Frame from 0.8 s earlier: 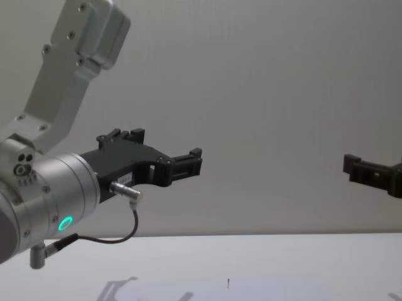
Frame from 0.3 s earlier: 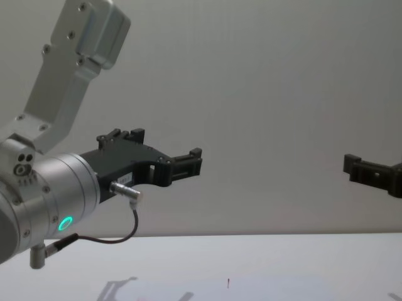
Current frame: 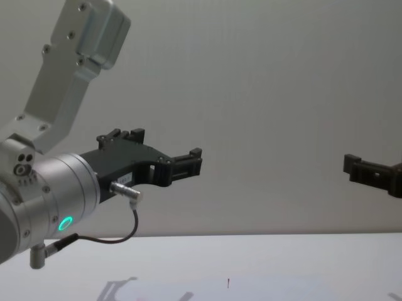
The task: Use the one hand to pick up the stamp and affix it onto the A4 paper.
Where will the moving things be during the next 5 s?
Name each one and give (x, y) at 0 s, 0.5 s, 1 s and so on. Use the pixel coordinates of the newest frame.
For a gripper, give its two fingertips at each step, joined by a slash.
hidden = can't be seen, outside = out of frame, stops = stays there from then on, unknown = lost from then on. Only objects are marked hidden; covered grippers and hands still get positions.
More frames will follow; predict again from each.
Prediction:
robot's right gripper: (342, 167)/(397, 156) (342, 167)/(397, 156) (351, 176)/outside (384, 212)/outside (400, 264)/outside outside outside outside outside outside (376, 232)/(387, 228)

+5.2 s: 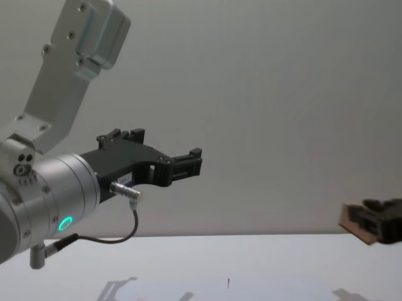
wooden stamp: (359, 223) (305, 230) (291, 266) (291, 285) (290, 291) (289, 238) (326, 213) hidden hidden hidden hidden
robot's right gripper: (348, 215)/(358, 211) (293, 222)/(303, 218) (279, 259)/(288, 255) (278, 281)/(287, 277) (278, 291)/(286, 286) (274, 241)/(283, 237) (310, 185)/(319, 182) (373, 236)/(385, 233) outside outside outside

